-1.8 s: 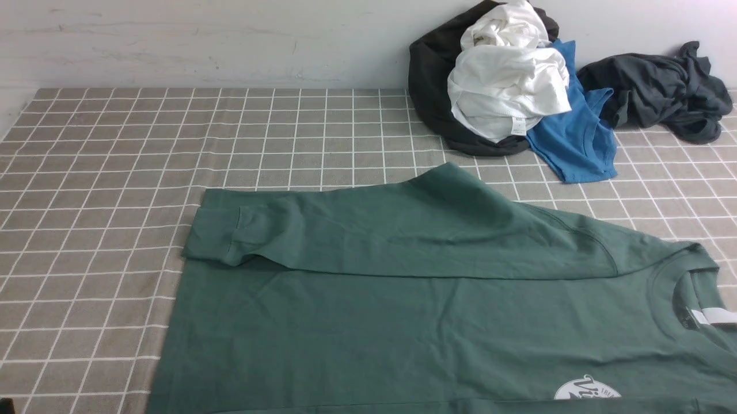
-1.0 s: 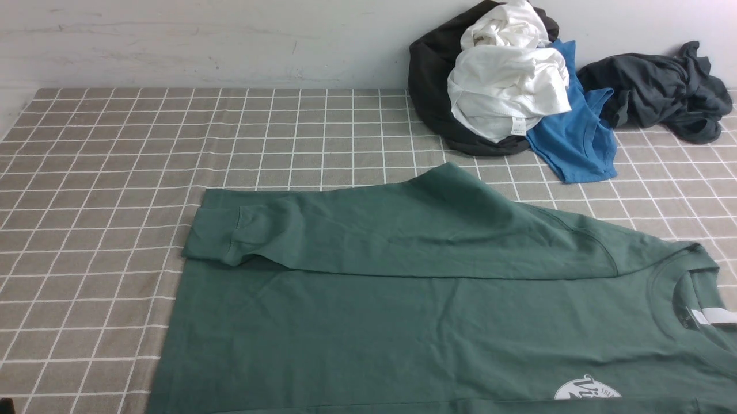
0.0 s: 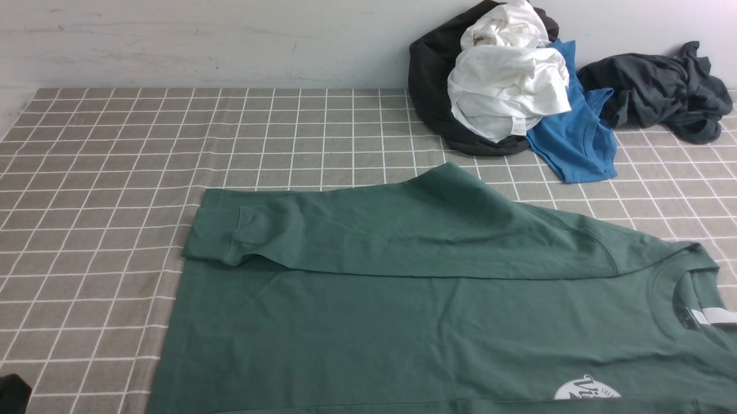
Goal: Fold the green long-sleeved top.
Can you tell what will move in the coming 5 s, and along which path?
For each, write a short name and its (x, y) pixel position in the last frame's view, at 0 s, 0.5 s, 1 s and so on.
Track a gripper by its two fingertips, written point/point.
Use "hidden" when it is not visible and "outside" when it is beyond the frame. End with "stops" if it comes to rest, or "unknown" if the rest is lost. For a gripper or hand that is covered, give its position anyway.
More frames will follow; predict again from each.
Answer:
robot's left gripper: (15, 393)/(15, 393) (15, 360)/(15, 360) (63, 323)/(64, 323) outside outside outside (224, 340)/(226, 342) (240, 295)/(247, 299) (208, 224)/(250, 239) (227, 247)/(257, 257) (229, 239)/(231, 239)
robot's right gripper: outside outside outside (681, 299)/(681, 299) outside (637, 407)/(637, 407) (635, 396)/(635, 396) (647, 393)/(647, 393) (646, 366)/(646, 366) (640, 326)/(640, 326) (638, 321)/(638, 321)

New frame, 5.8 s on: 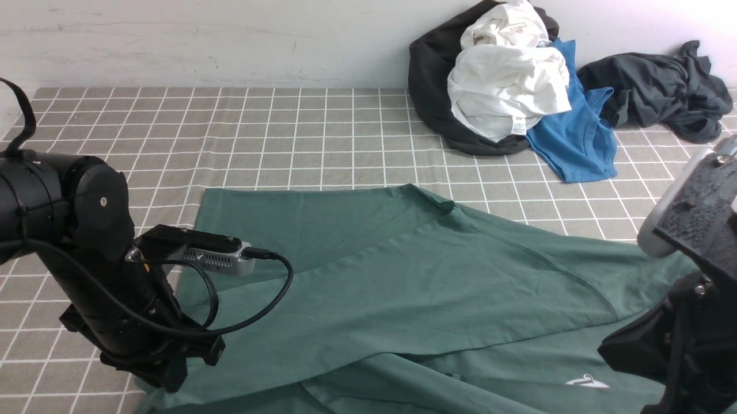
green long-sleeved top: (431, 322) (431, 322) (431, 322) (431, 322) (430, 323) (428, 324) (428, 324) (428, 324) (423, 319) (402, 286) (399, 246)
robot's left gripper: (166, 379)/(175, 382) outside outside outside outside outside outside outside outside (131, 298)/(133, 300) (177, 169)/(179, 170)
robot's right gripper: (610, 353)/(610, 353) outside outside outside outside outside outside outside outside (629, 273)/(630, 271) (562, 187)/(562, 186)

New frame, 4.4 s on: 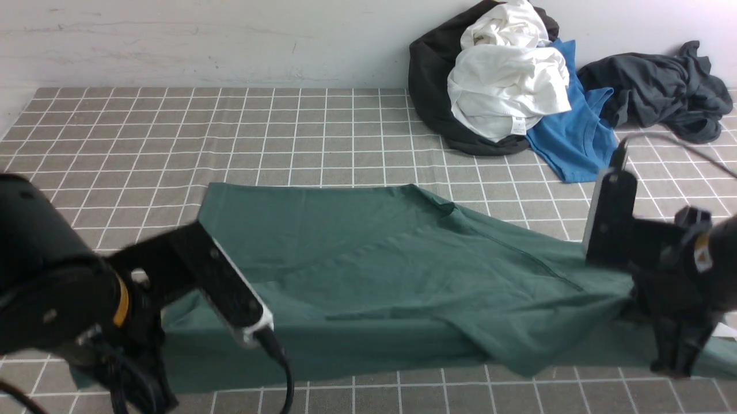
green long-sleeved top: (403, 297) (397, 245) (408, 248) (410, 251) (410, 250) (410, 248) (410, 248) (410, 248) (417, 248) (428, 248) (426, 248)
robot's left gripper: (131, 351)/(132, 354) (165, 170)/(167, 171) (199, 168)/(207, 176) (178, 166)/(205, 183) (225, 200)/(226, 202) (219, 202)/(219, 202) (244, 220)/(244, 220) (247, 221)/(247, 221) (238, 218)/(238, 218) (231, 217)/(231, 217) (231, 217)/(231, 217)
robot's right gripper: (636, 316)/(636, 314) (572, 184)/(573, 183) (550, 190)/(555, 182) (522, 166)/(545, 150) (478, 201)/(502, 186) (548, 143)/(579, 129) (628, 292)/(666, 279) (612, 325)/(647, 313) (676, 245)/(679, 245) (698, 234)/(703, 234) (689, 253)/(733, 256)

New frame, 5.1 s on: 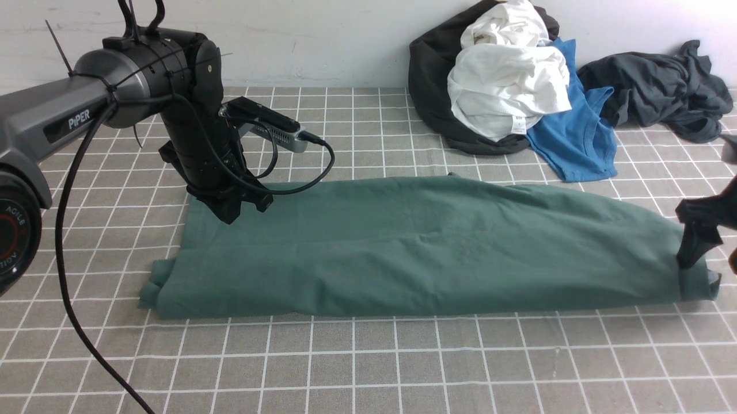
green long-sleeved top: (426, 248) (426, 248) (461, 249) (511, 249) (452, 260) stops
robot's left gripper: (231, 217)/(231, 217) (230, 218)/(230, 218) (203, 172)/(203, 172) (164, 109)/(164, 109) (145, 91)/(145, 91) (197, 122)/(197, 122) (315, 278)/(315, 278) (294, 251)/(294, 251) (157, 299)/(157, 299) (50, 395)/(50, 395) (3, 409)/(3, 409)
robot's right gripper: (686, 261)/(731, 265) (668, 280)/(706, 287) outside (632, 86)/(640, 84) (354, 206)/(361, 203) (417, 185)/(454, 162) (527, 264)/(561, 252) (548, 205)/(584, 191) (649, 106)/(676, 97) outside outside

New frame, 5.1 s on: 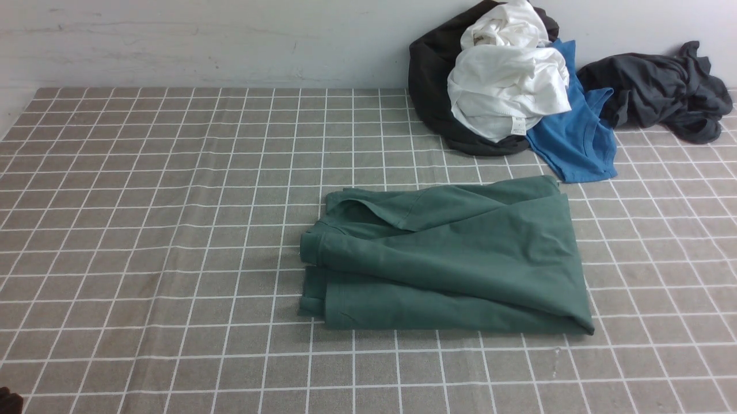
robot's left gripper: (3, 410)/(3, 410) (3, 410)/(3, 410) (3, 410)/(3, 410) (2, 410)/(3, 410) (3, 410)/(3, 410) (3, 410)/(3, 410) outside outside outside stops

